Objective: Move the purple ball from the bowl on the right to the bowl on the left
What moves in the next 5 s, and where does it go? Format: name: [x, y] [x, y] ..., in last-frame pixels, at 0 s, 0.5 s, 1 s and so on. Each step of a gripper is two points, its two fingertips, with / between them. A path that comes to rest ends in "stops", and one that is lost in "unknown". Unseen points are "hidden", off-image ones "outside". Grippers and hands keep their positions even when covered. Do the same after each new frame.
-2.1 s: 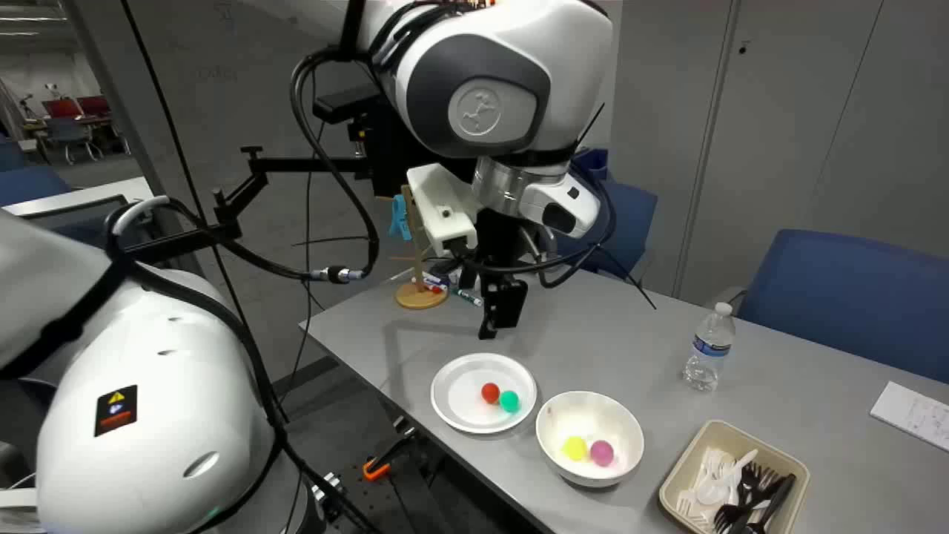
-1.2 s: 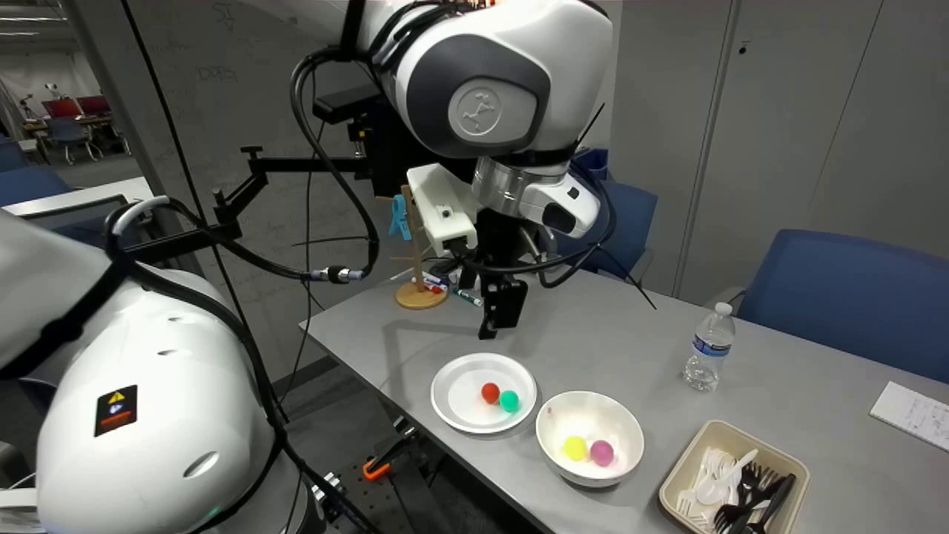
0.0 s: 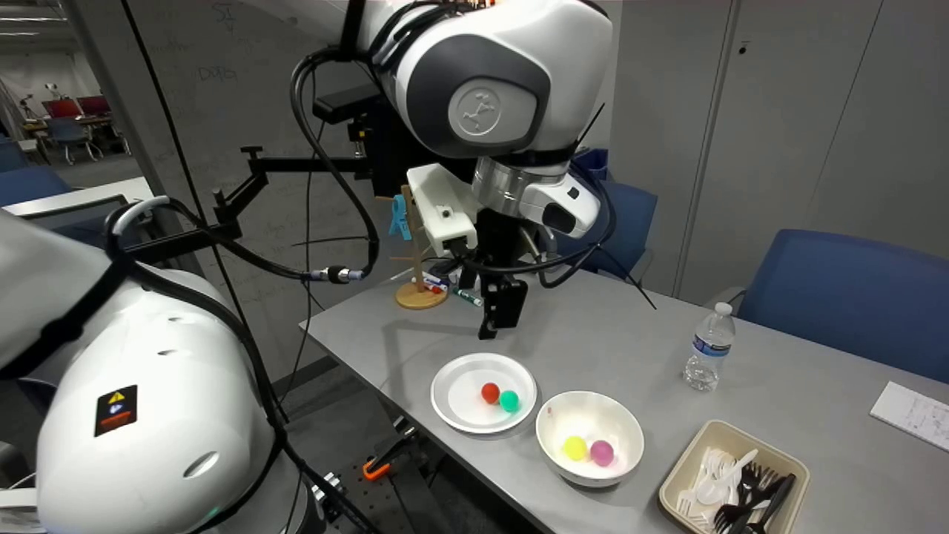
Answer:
gripper: [488, 337]/[468, 292] [487, 337]/[468, 292] [491, 339]/[469, 295] [532, 333]/[500, 295] [573, 346]/[533, 311] [574, 350]/[534, 315] [560, 360]/[522, 324] [558, 375]/[524, 336] [560, 374]/[525, 336] [562, 375]/[529, 337] [581, 398]/[551, 359]

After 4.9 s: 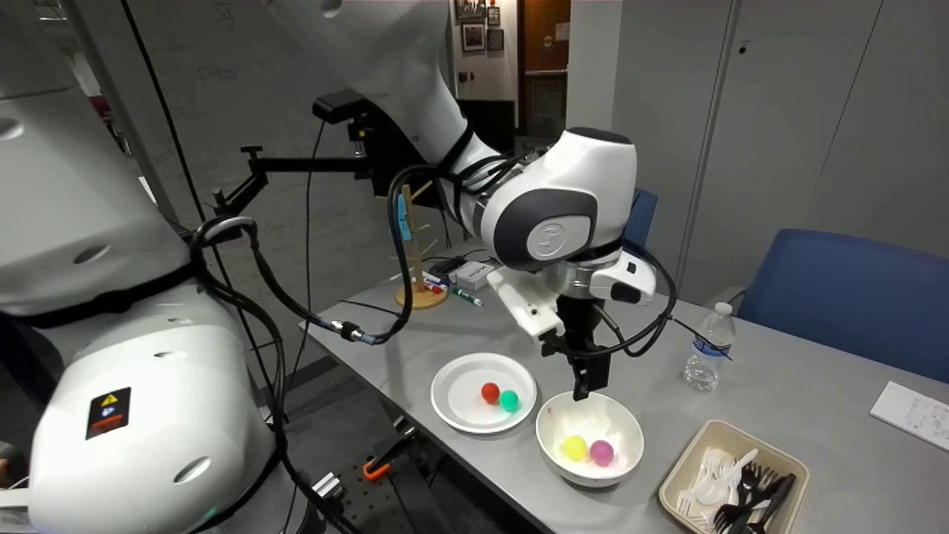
gripper: [580, 396]/[550, 357] [581, 400]/[551, 361] [578, 411]/[551, 370] [592, 416]/[573, 374] [597, 437]/[586, 393] [601, 443]/[593, 399] [605, 445]/[596, 402] [605, 446]/[596, 403] [595, 451]/[588, 409] [608, 456]/[600, 413] [610, 459]/[602, 417]

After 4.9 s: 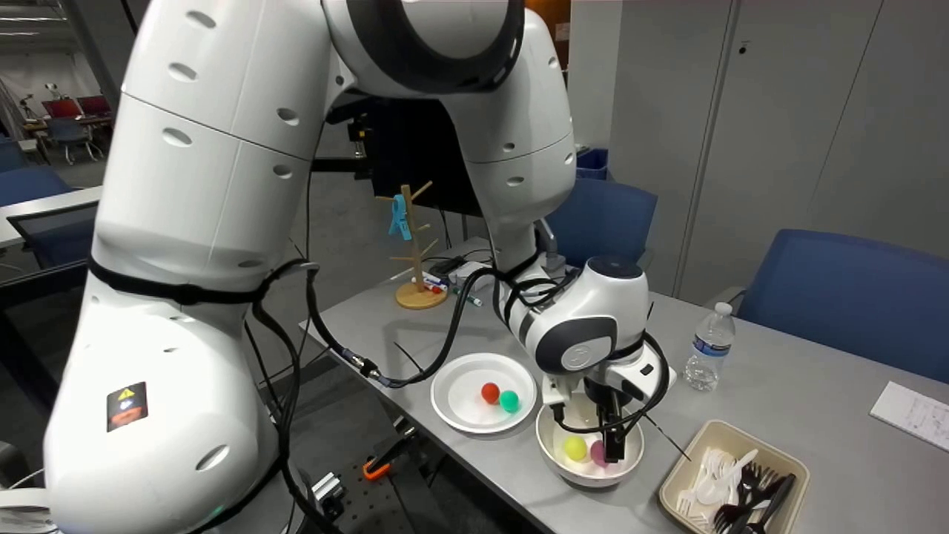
purple ball: [601, 452] [601, 452] [601, 452] [601, 452] [602, 451] [601, 445] [599, 433] [595, 411] [591, 389] [589, 377] hidden
gripper: [610, 458]/[602, 416] [610, 461]/[602, 418] [609, 463]/[602, 420] [607, 461]/[602, 432] [606, 458]/[604, 441] [605, 460]/[603, 444] [604, 442]/[599, 426] [596, 419]/[591, 402] [593, 391]/[588, 375] [555, 371]/[550, 355] [497, 359]/[491, 344]

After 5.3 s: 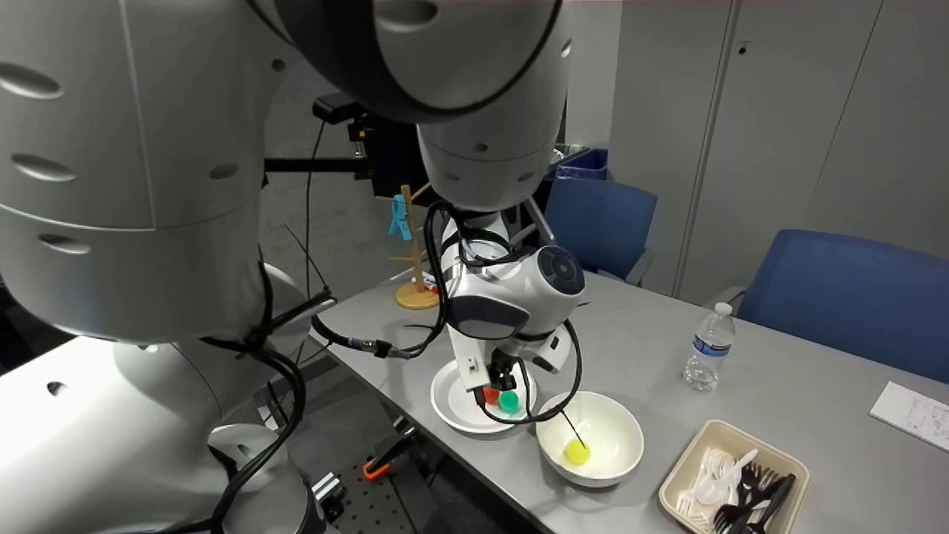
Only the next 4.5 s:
red ball: [491, 393] hidden hidden hidden [487, 394] [483, 408] [484, 413] [492, 414] stops
gripper: [486, 379]/[481, 364] [486, 406]/[482, 390] [484, 420]/[478, 395] [490, 424]/[478, 383] [498, 415]/[484, 375] [519, 394]/[498, 358] [564, 378]/[528, 351] [598, 366]/[557, 346] [609, 380]/[569, 357] [609, 383]/[569, 359]

